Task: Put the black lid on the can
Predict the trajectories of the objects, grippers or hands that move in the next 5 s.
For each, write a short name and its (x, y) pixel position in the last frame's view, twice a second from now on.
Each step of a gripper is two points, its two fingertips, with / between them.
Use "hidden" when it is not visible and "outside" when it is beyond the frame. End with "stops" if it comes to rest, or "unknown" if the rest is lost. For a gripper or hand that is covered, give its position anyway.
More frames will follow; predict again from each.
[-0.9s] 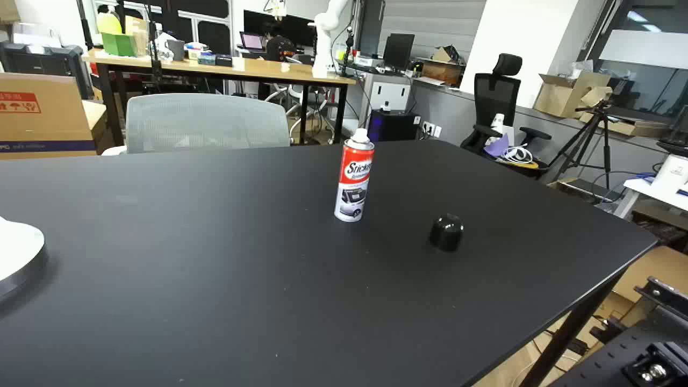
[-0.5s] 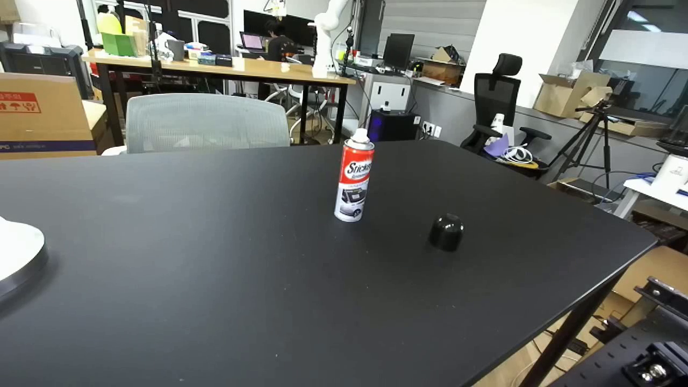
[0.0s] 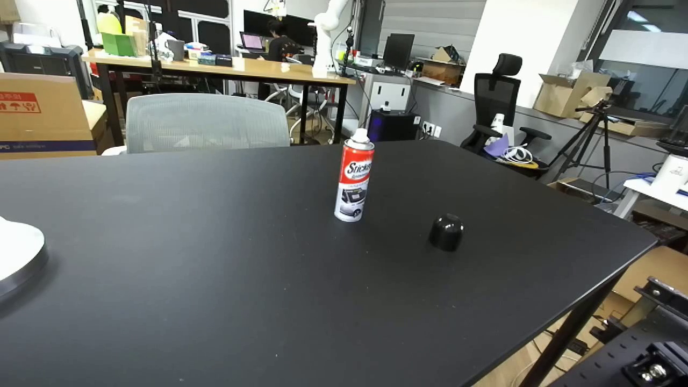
black lid: (446, 233) (446, 233) (446, 233) (446, 233) (446, 233) (446, 233) (446, 233) (446, 233) (445, 228) (439, 189) (432, 151)
black robot gripper: outside (535, 52)/(553, 49) (527, 114)/(516, 103) (513, 117)/(507, 109) (474, 156)/(479, 144) (444, 194)/(455, 177) (436, 225)/(452, 207) (434, 240)/(453, 221) (432, 233)/(453, 218) (426, 192)/(446, 180) (419, 150)/(439, 142)

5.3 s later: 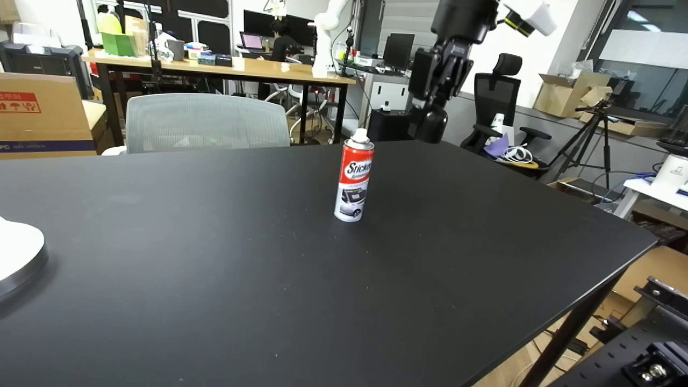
black lid: (428, 125) (396, 102) (377, 111) (361, 117) (356, 118) (362, 122) (363, 128) (361, 130) (361, 130) (365, 132) (368, 134)
black robot gripper: (415, 123)/(434, 117) (383, 98)/(405, 96) (364, 105)/(388, 105) (348, 112)/(371, 111) (343, 113)/(366, 112) (350, 118)/(373, 116) (349, 125)/(373, 123) (344, 127)/(369, 125) (345, 127)/(369, 125) (344, 125)/(372, 123) (343, 124)/(375, 121)

